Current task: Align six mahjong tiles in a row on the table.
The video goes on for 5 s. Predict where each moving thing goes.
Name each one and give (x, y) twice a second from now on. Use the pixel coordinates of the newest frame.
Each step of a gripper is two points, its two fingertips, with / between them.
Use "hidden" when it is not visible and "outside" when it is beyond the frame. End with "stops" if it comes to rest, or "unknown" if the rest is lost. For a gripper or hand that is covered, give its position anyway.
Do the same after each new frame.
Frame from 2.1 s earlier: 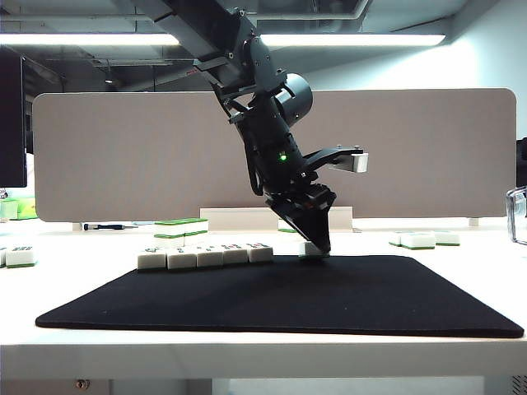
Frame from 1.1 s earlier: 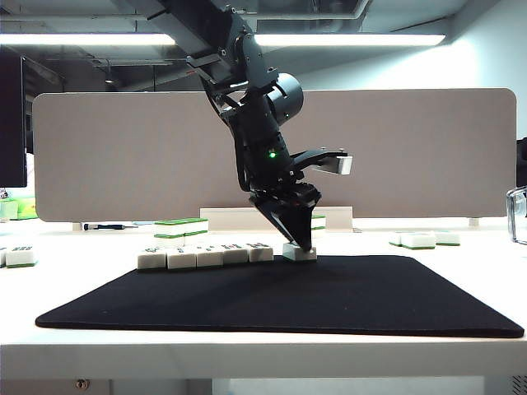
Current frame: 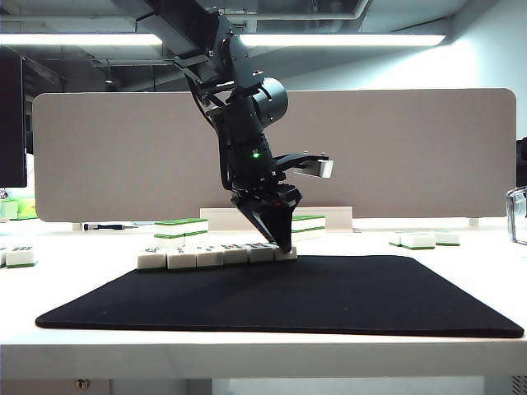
robot's left gripper: (273, 244)/(285, 253) (268, 248)/(283, 259) (266, 200)/(290, 208) (209, 188)/(224, 194) (135, 199)/(139, 200) (133, 245)/(134, 245) (141, 254)/(143, 254) (140, 255)/(141, 255) (149, 254)/(150, 254) (130, 224)/(132, 224) (127, 131)/(129, 131)

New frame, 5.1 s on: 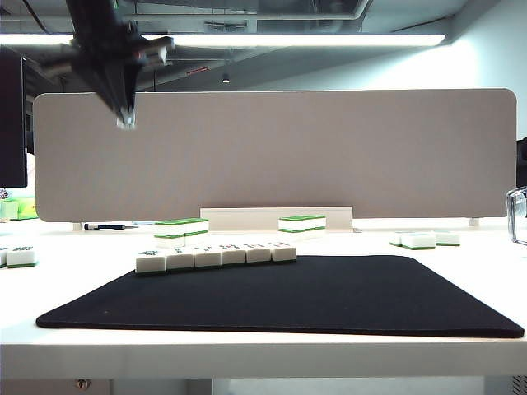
robot's left gripper: (127, 123)/(130, 122) (159, 47)/(161, 46) (115, 77)/(117, 77) (29, 40)/(31, 40) outside outside outside stops

